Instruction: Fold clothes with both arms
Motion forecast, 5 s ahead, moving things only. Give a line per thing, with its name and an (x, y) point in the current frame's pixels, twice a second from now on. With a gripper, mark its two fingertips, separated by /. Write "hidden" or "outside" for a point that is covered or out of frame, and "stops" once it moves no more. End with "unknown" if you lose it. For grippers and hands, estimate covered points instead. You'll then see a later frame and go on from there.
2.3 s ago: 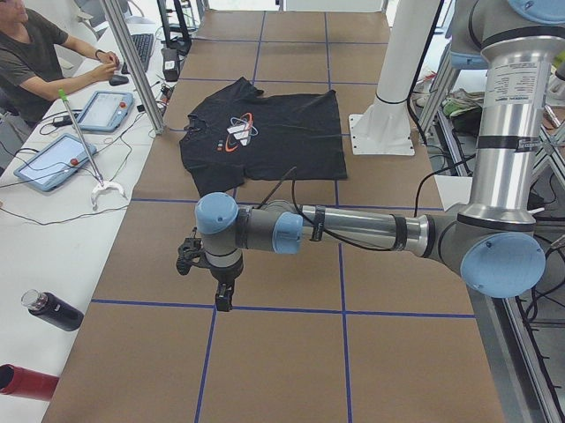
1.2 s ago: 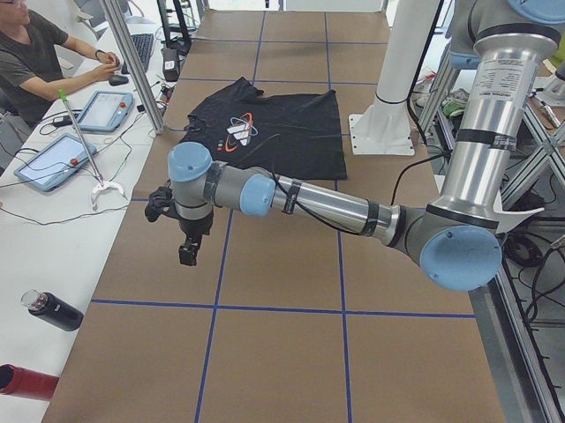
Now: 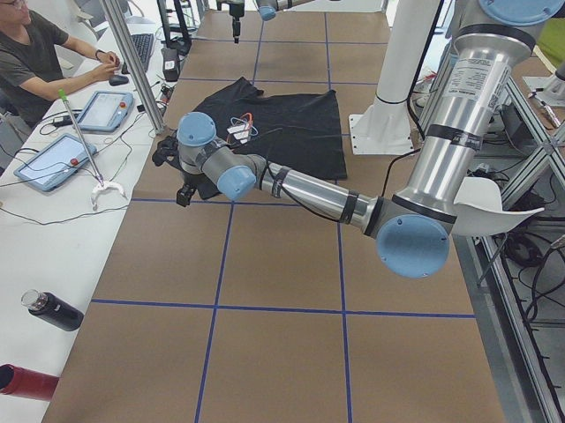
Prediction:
robot's right gripper: (238, 44)/(237, 38) (239, 62)/(236, 55) (240, 75)/(237, 68) (242, 79)/(239, 72) (245, 82)/(242, 76) (244, 82)/(243, 79) (242, 80)/(242, 80) (239, 75)/(239, 75) (229, 87)/(229, 87) (218, 110)/(218, 110) (217, 115)/(217, 113)

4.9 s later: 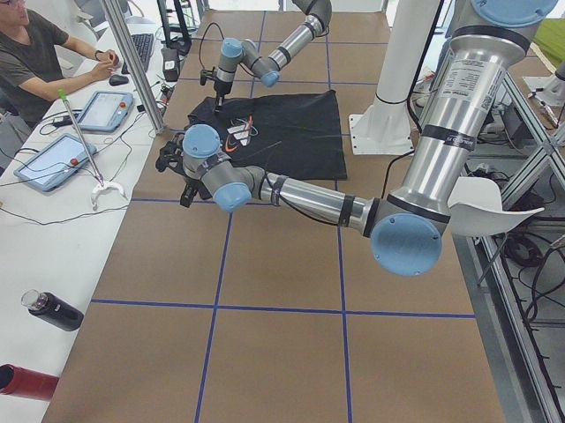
robot's left gripper: (189, 201)/(201, 177) (193, 189)/(203, 166) (195, 188)/(202, 167) (195, 196)/(201, 178) (199, 199)/(203, 185) (201, 199)/(204, 189) (203, 200)/(205, 191) (204, 198)/(205, 193) (204, 194)/(204, 193) (206, 171)/(206, 171) (218, 143)/(218, 142)
robot's right gripper: (217, 114)/(217, 114) (217, 107)/(218, 102) (226, 90)/(229, 86) (234, 79)/(237, 76) (240, 74)/(243, 72) (241, 74)/(243, 72) (240, 74)/(243, 71) (240, 74)/(243, 71) stops

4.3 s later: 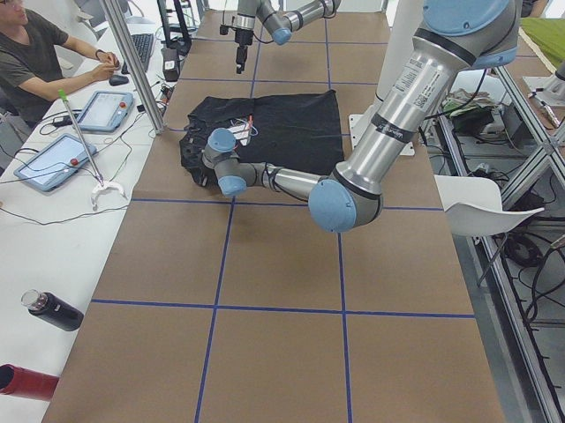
robot's left gripper: (204, 181)/(204, 181) (216, 150)/(216, 150) (214, 138)/(214, 137) (216, 135)/(216, 134) (217, 133)/(216, 121) (239, 137)/(238, 116) (266, 142)/(262, 120) (284, 153)/(280, 130) (288, 151)/(284, 127) stops
robot's right gripper: (240, 73)/(243, 71) (240, 72)/(243, 69) (242, 67)/(245, 65) (243, 67)/(246, 64) (243, 67)/(246, 65) (253, 65)/(256, 63) (277, 64)/(280, 62) (303, 72)/(305, 69) (327, 89)/(327, 84) (335, 94)/(334, 89) (336, 95)/(335, 90)

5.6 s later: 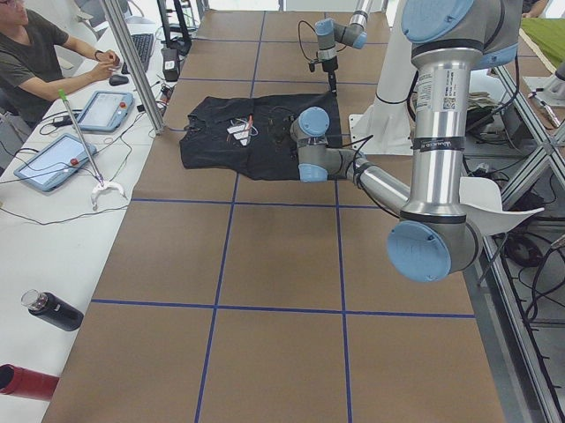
robot's left gripper: (291, 153)/(286, 129) (291, 152)/(287, 129) (292, 153)/(288, 130) (310, 159)/(305, 136) (336, 165)/(328, 144) (343, 175)/(335, 155) (344, 179)/(335, 160) stops
robot's right gripper: (336, 96)/(336, 91) (336, 96)/(336, 92) (336, 95)/(336, 94) (334, 91)/(334, 91) (334, 86)/(334, 85) (333, 82)/(333, 81) stops

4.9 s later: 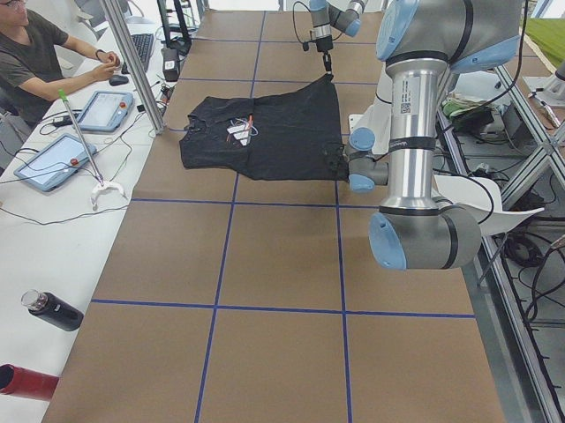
black printed T-shirt: (267, 134) (267, 133) (267, 133) (269, 131) (282, 130) (291, 129) (286, 131) (279, 133) (270, 135) (267, 134) (264, 133)
robot's left gripper: (347, 179)/(339, 162) (346, 177)/(341, 165) (344, 170)/(343, 169) (348, 159)/(347, 159) (365, 140)/(365, 140) (381, 133)/(381, 132) (365, 132)/(365, 131) (324, 130)/(324, 129) (289, 139)/(288, 138) (261, 146)/(261, 145) (250, 155)/(250, 154)
robot's right gripper: (331, 79)/(331, 79) (331, 78)/(331, 78) (331, 78)/(331, 78) (332, 76)/(332, 76) (341, 67)/(341, 67) (353, 60)/(353, 60) (340, 61)/(340, 61) (311, 60)/(311, 60) (284, 64)/(285, 64) (265, 71)/(265, 71) (252, 77)/(252, 77)

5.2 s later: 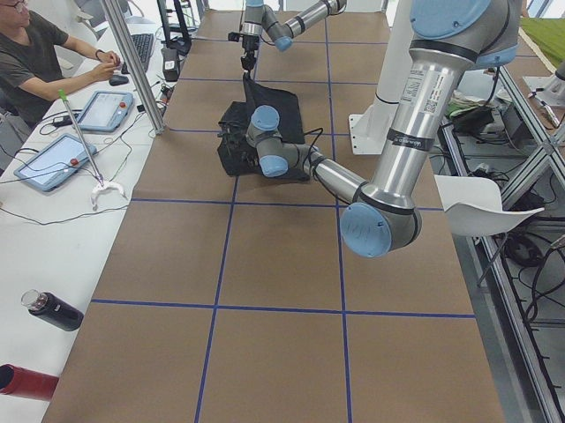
robot's left gripper: (248, 159)/(247, 158) (238, 161)/(237, 160) (231, 165)/(231, 164) (231, 168)/(230, 168) (230, 166)/(230, 165) (231, 169)/(228, 158) (230, 167)/(224, 145) (230, 155)/(225, 133) (232, 145)/(228, 122) (233, 146)/(228, 123) (233, 149)/(228, 127)
robot's right gripper: (248, 79)/(248, 79) (244, 80)/(245, 80) (242, 81)/(242, 81) (238, 82)/(238, 82) (234, 82)/(235, 82) (232, 82)/(236, 81) (239, 81)/(247, 80) (266, 90)/(273, 88) (285, 95)/(292, 93) (290, 100)/(294, 98) (293, 100)/(293, 100)

